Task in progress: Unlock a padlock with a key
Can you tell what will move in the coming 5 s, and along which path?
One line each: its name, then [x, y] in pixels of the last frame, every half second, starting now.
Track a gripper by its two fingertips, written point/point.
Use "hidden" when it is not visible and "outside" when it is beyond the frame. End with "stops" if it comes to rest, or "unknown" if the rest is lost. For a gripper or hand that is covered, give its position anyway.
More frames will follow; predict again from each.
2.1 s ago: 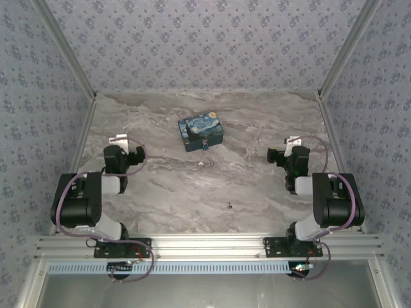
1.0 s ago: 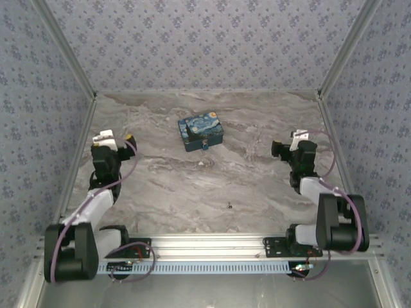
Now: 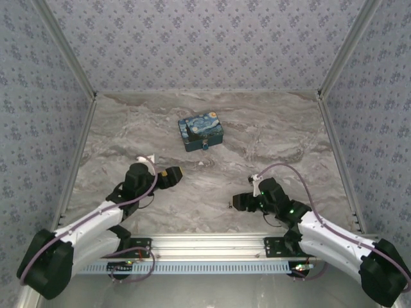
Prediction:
small metal key: [230, 206] [230, 206] [230, 206] hidden [230, 206] [230, 205] [229, 200] [227, 191] [219, 173] stops
robot's left gripper: [166, 172]/[180, 168] [180, 168]/[193, 166] [182, 167]/[195, 165] [182, 166]/[195, 165] [182, 166]/[195, 165] [182, 166]/[195, 165] [182, 166]/[195, 164] [194, 163]/[202, 164] [215, 162]/[218, 166] [218, 164]/[220, 166] [218, 165]/[218, 165]
robot's right gripper: [233, 197]/[244, 195] [232, 199]/[240, 197] [231, 203]/[238, 201] [228, 203]/[234, 201] [227, 206]/[232, 204] [228, 206]/[232, 204] [228, 204]/[228, 204] [229, 189]/[229, 189] [220, 171]/[220, 170] [219, 171]/[219, 171] [221, 170]/[224, 167]

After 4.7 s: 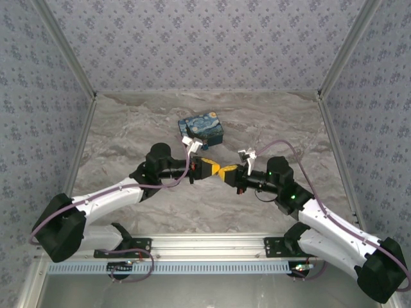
small metal key: [218, 172] [218, 169] [218, 168] [217, 167] [216, 167] [216, 166] [217, 164] [217, 164] [223, 164] [237, 170] [248, 177]
robot's left gripper: [219, 165]/[219, 165] [218, 164]/[218, 164] [218, 162]/[218, 162] [217, 161]/[217, 161] [215, 160]/[215, 160] [216, 160]/[216, 160] [217, 157]/[217, 157] [217, 157]/[217, 157] [214, 155]/[218, 159] [197, 135]/[213, 140] [210, 127]/[228, 133]
robot's right gripper: [219, 171]/[220, 170] [222, 170]/[226, 165] [216, 173]/[221, 166] [214, 169]/[219, 164] [219, 176]/[226, 171] [222, 170]/[227, 163] [216, 170]/[218, 165] [217, 166]/[217, 165] [219, 166]/[219, 166] [241, 171]/[242, 171] [249, 179]/[250, 179]

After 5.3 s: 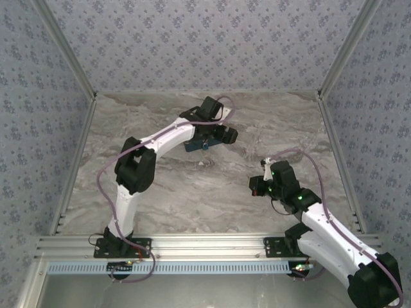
small metal key: [250, 179] [250, 179] [256, 179] [264, 179] [265, 180] [265, 179] [255, 175] [244, 169] [236, 161] stops
blue Starry Night tin box: [200, 132] [200, 132] [212, 141] [229, 155] [232, 160] stops
small blue padlock: [205, 146] [205, 146] hidden hidden hidden [220, 171] stops
robot's left gripper: [217, 129]/[234, 136] [219, 130]/[234, 138] [219, 146]/[234, 155] [219, 162]/[235, 172] [232, 173]/[247, 183] [231, 159]/[247, 168] [194, 153]/[209, 161] [197, 168]/[208, 175] [205, 172]/[214, 180] [211, 173]/[219, 181] [215, 173]/[222, 181]
robot's right gripper: [250, 180]/[250, 180] [251, 180]/[251, 180] [256, 180]/[256, 180] [264, 180]/[264, 180] [266, 181]/[266, 181] [264, 180]/[264, 180] [257, 176]/[257, 176] [246, 171]/[246, 171] [235, 163]/[236, 163] stops

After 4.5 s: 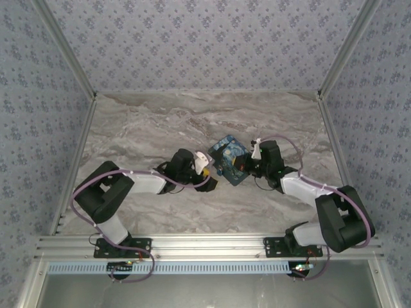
small metal key: [234, 158] [235, 159] [236, 159] [236, 160] [237, 160] [241, 163] [252, 171] [256, 182] [250, 173] [249, 171] [247, 176]
robot's left gripper: [211, 173]/[219, 181] [215, 174]/[222, 181] [218, 172]/[224, 179] [222, 173]/[227, 178] [223, 172]/[226, 176] [223, 172]/[226, 175] [220, 175]/[223, 177] [219, 176]/[223, 178] [219, 176]/[222, 177] [217, 173]/[221, 174] [219, 169]/[223, 170]
robot's right gripper: [233, 160]/[234, 161] [235, 162]/[236, 162] [236, 162]/[237, 163] [237, 163]/[237, 163] [238, 163]/[238, 163] [240, 165]/[240, 165] [254, 172]/[254, 172] [258, 186]/[258, 187] [250, 176]/[251, 176] [251, 171]/[251, 171] [250, 176]/[250, 176]

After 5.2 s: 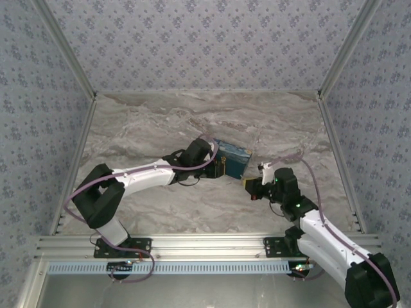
small metal key: [243, 178] [231, 184] [231, 178] [229, 175] [228, 174] [228, 172] [228, 169] [230, 166] [232, 164] [232, 160] [231, 157]
small blue padlock: [225, 166] [226, 165] [226, 165] [226, 164] [226, 164] [226, 162] hidden hidden [216, 171] stops
robot's left gripper: [219, 169]/[223, 169] [222, 168]/[226, 167] [222, 169]/[226, 168] [223, 168]/[226, 167] [223, 168]/[226, 167] [223, 167]/[226, 166] [224, 167]/[227, 166] [221, 166]/[225, 165] [205, 162]/[216, 162] [184, 139]/[199, 143] [183, 168]/[197, 174]
robot's right gripper: [244, 180]/[244, 180] [231, 185]/[231, 185] [231, 178]/[231, 178] [231, 176]/[231, 176] [229, 175]/[229, 175] [229, 172]/[229, 172] [229, 169]/[229, 169] [229, 167]/[229, 167] [234, 163]/[234, 163] [233, 161]/[233, 161] [231, 158]/[232, 158]

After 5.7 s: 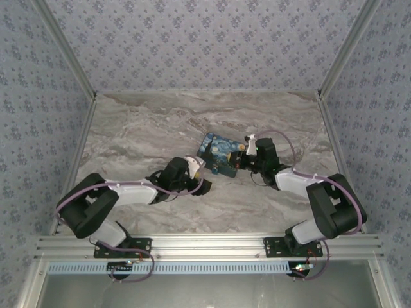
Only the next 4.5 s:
small metal key: [229, 153] [228, 153] [228, 153] [227, 153] [227, 153] [228, 156] [235, 164] [238, 169] stops
robot's left gripper: [199, 174]/[211, 181] [205, 170]/[216, 177] [207, 169]/[217, 176] [210, 168]/[219, 174] [212, 168]/[219, 172] [213, 168]/[218, 171] [213, 167]/[218, 169] stops
robot's right gripper: [229, 155]/[229, 155] [226, 155]/[227, 155] [226, 155]/[227, 155] [226, 155]/[227, 155] [227, 155]/[227, 155] [228, 157]/[228, 157] [236, 162]/[236, 162] [239, 171]/[239, 171] stops

